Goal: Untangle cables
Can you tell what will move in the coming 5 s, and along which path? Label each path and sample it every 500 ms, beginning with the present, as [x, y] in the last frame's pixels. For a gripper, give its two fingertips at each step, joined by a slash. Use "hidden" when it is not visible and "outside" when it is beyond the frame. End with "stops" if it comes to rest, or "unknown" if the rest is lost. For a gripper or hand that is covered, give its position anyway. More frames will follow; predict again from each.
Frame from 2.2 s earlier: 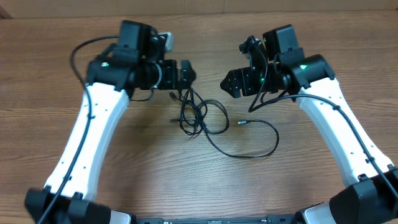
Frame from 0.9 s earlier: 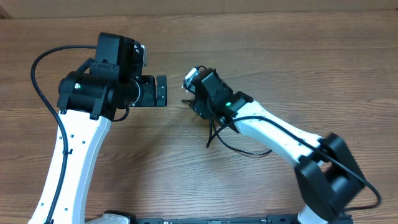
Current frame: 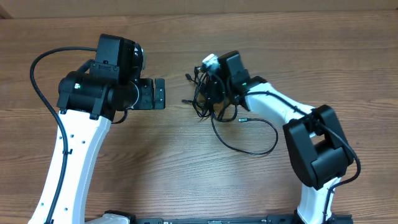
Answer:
tangled black cables: [216, 110] [215, 110] [214, 109] [212, 109] [212, 110] [212, 111] [212, 111] [212, 111] [212, 111] [213, 110] [218, 101]
robot's left gripper: [127, 96]/[163, 95] [128, 102]/[163, 101] [129, 101]/[164, 100] [129, 101]/[164, 100] [175, 73]/[202, 76] [156, 78]/[186, 78] [117, 80]/[153, 76] [114, 85]/[150, 80] [114, 87]/[150, 82] [135, 79]/[168, 76] [165, 77]/[194, 76]
robot's right gripper: [201, 91]/[216, 78] [197, 96]/[206, 88] [201, 95]/[204, 92] [204, 99]/[204, 99] [208, 83]/[208, 83] [202, 87]/[210, 79] [202, 96]/[209, 90] [201, 96]/[207, 91] [203, 96]/[204, 96] [207, 93]/[207, 93] [213, 83]/[213, 83]

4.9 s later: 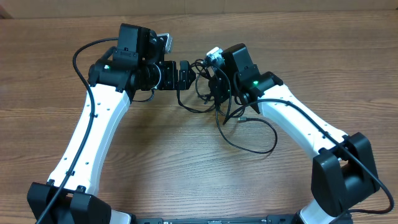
tangled black cables: [218, 102] [219, 98] [213, 101] [203, 105] [184, 109] [173, 104] [187, 94] [190, 96] [188, 97] [179, 83] [159, 101]
robot's left gripper: [166, 77]/[195, 76] [165, 78]/[193, 77] [183, 82]/[210, 83] [175, 86]/[176, 86] [141, 99]/[142, 99] [126, 76]/[127, 76] [155, 65]/[156, 65] [156, 62]/[157, 62] [158, 63]/[159, 63] [95, 86]/[96, 86] [81, 90]/[82, 89]
robot's right gripper: [212, 82]/[212, 82] [213, 78]/[213, 78] [215, 81]/[215, 81] [210, 84]/[210, 84] [243, 67]/[243, 67] [244, 70]/[258, 65] [208, 70]/[222, 52] [191, 88]/[199, 70] [189, 83]/[189, 83] [251, 58]/[251, 58] [292, 53]/[292, 53]

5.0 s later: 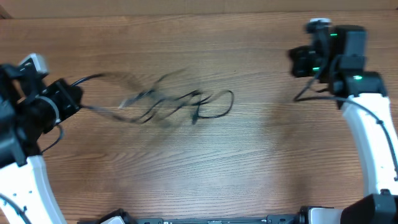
tangled black cables: [159, 101] [151, 102] [174, 101] [189, 103] [182, 111] [173, 111] [165, 106] [168, 95] [166, 93] [164, 92] [162, 91]
robot's left gripper: [81, 90]/[82, 89] [86, 87]/[87, 87] [160, 63]/[161, 63] [172, 64]/[173, 64] [165, 72]/[166, 72] [134, 71]/[164, 64] [105, 48]/[146, 41] [146, 97]/[178, 93] [165, 76]/[167, 57] [118, 117]/[148, 104] [147, 112]/[179, 109]
robot's right gripper: [292, 53]/[292, 53] [298, 55]/[298, 55] [216, 81]/[233, 72] [191, 103]/[198, 97] [218, 86]/[218, 86] [221, 80]/[247, 73] [203, 95]/[224, 86] [194, 109]/[217, 96] [208, 104]/[234, 93] [265, 81]/[291, 90] [252, 83]/[277, 89]

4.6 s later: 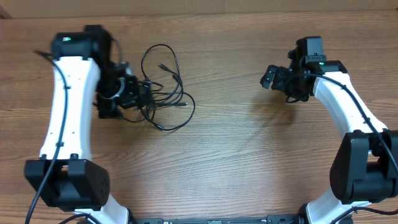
tangled black cables: [164, 92] [162, 91] [165, 88] [169, 86] [161, 91] [150, 93] [146, 93] stops
robot's left gripper: [126, 117]/[157, 107] [142, 101]/[173, 97] [121, 36]/[155, 35] [143, 124]/[175, 122] [197, 112]/[207, 83] [177, 70]/[188, 57] [185, 68]/[216, 78] [69, 45]/[118, 35] [83, 27]/[130, 25] outside [7, 86]/[54, 67]
robot's right gripper: [261, 82]/[287, 91] [252, 84]/[277, 90] [251, 82]/[277, 87] [251, 83]/[277, 89] [252, 84]/[278, 90] [252, 84]/[277, 90] [251, 83]/[277, 88] [196, 91]/[219, 83] [159, 104]/[182, 97] [162, 109]/[185, 101] [163, 111]/[186, 102]

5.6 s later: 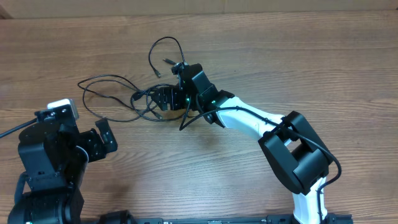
tangled black cables: [144, 92] [144, 92] [146, 90] [148, 88] [149, 88] stops
robot's left gripper: [66, 132]/[106, 121] [70, 132]/[110, 122] [71, 133]/[110, 122] [75, 134]/[114, 125] [83, 133]/[119, 123] [91, 131]/[126, 122] [92, 132]/[126, 123] [98, 120]/[132, 114] [107, 114]/[139, 112] [107, 115]/[139, 114] [106, 117]/[139, 115]
robot's right gripper: [154, 97]/[175, 93] [157, 97]/[179, 96] [179, 87]/[179, 87] [192, 51]/[209, 51] [191, 92]/[216, 88] [176, 69]/[200, 65] [191, 84]/[191, 84] [202, 60]/[202, 60] [169, 88]/[191, 73] [174, 139]/[178, 115] [186, 123]/[190, 99]

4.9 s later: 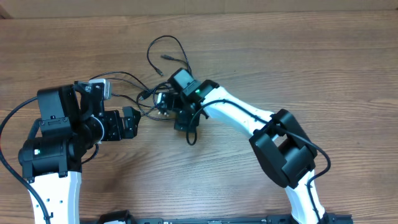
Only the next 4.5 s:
tangled black cables: [152, 88] [152, 88] [152, 88] [152, 88] [151, 88] [150, 87] [160, 87] [206, 88] [237, 103] [239, 103]
robot's left gripper: [107, 117]/[139, 115] [105, 118]/[138, 116] [105, 119]/[138, 117] [106, 120]/[139, 118] [106, 121]/[139, 120] [106, 122]/[139, 120] [107, 116]/[140, 116] [135, 93]/[160, 99] [195, 82]/[208, 95] [200, 80]/[222, 93]
robot's right gripper: [181, 128]/[185, 103] [196, 116]/[202, 99] [181, 107]/[199, 101] [188, 97]/[208, 115] [189, 96]/[201, 110] [192, 104]/[192, 104] [200, 102]/[200, 102] [230, 44]/[230, 44] [231, 47]/[231, 47] [241, 36]/[241, 36]

